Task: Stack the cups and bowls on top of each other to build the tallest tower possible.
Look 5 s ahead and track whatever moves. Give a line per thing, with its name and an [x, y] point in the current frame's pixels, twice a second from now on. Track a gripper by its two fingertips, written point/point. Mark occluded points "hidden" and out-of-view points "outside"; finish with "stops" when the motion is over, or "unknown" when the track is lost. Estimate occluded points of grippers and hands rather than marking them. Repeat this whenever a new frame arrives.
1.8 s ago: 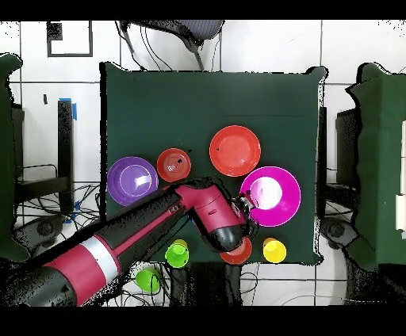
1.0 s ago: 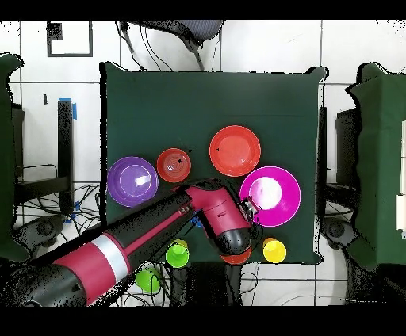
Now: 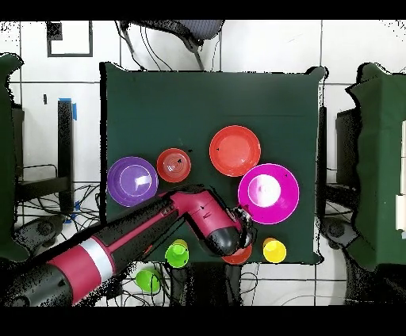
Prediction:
gripper: [238, 216]/[246, 208] [241, 213]/[249, 205] [239, 210]/[248, 202] [236, 211]/[244, 203] [232, 211]/[240, 203] [229, 212]/[237, 203] [236, 208]/[244, 200] [241, 206]/[247, 201] [244, 205]/[244, 205] [244, 206]/[244, 206] [244, 211]/[244, 211]

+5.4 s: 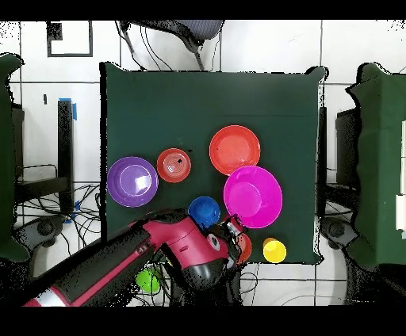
large magenta bowl: [253, 197] [244, 197] [243, 200] [237, 202] [234, 206] [231, 209] [226, 211] [217, 212] stops
gripper: [236, 216]/[236, 216] [229, 220]/[229, 220] [228, 224]/[228, 224] [222, 227]/[222, 227] [219, 231]/[219, 231] [216, 235]/[216, 235] [211, 238]/[211, 238] [201, 237]/[201, 237] [199, 235]/[199, 235] stops

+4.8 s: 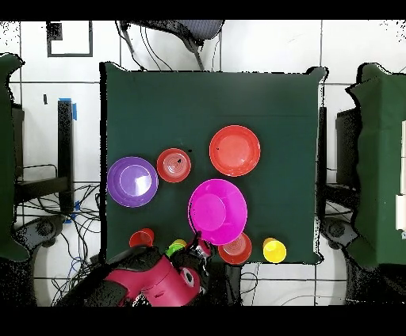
large magenta bowl: [218, 212] [213, 214] [205, 214] [211, 213] [216, 213] [216, 214] [213, 215] [212, 218] [209, 225] stops
gripper: [199, 234]/[199, 234] [194, 236]/[194, 236] [189, 238]/[189, 238] [195, 238]/[195, 238] [200, 236]/[200, 236] [199, 236]/[199, 236] [197, 239]/[197, 239] [201, 245]/[201, 245] [205, 252]/[211, 244] [207, 252]/[213, 244] [207, 249]/[214, 241]

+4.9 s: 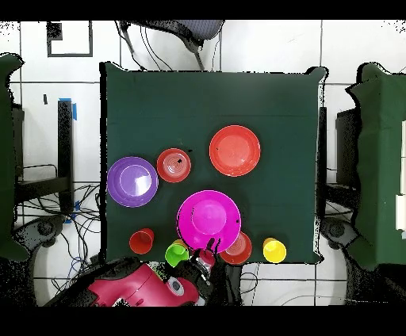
gripper: [208, 249]/[214, 242] [206, 247]/[213, 240] [206, 250]/[214, 242] [218, 248]/[227, 240] [218, 235]/[228, 226] [227, 215]/[237, 207] [234, 208]/[244, 200] [238, 207]/[249, 200] [239, 206]/[250, 200] [237, 202]/[248, 195] [235, 199]/[246, 192]

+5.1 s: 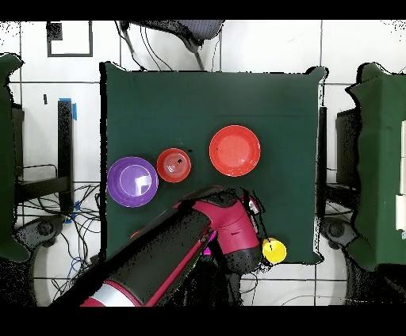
large magenta bowl: [209, 222] [209, 222] [210, 223] [217, 226] [220, 227] stops
gripper: [234, 197]/[245, 191] [228, 193]/[239, 187] [210, 185]/[219, 177] [206, 180]/[215, 172] [208, 179]/[217, 172] [208, 179]/[217, 172] [208, 179]/[217, 171] [207, 178]/[216, 171] [206, 178]/[215, 171] [189, 189]/[198, 180] [189, 201]/[199, 191]

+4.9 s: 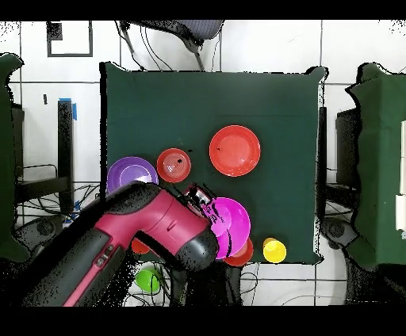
gripper: [186, 196]/[195, 186] [196, 213]/[206, 203] [204, 225]/[215, 216] [213, 237]/[223, 227] [213, 242]/[222, 232] [215, 242]/[224, 232] [220, 242]/[230, 233] [222, 238]/[231, 229] [217, 234]/[226, 226] [211, 232]/[220, 225] [208, 232]/[217, 224]

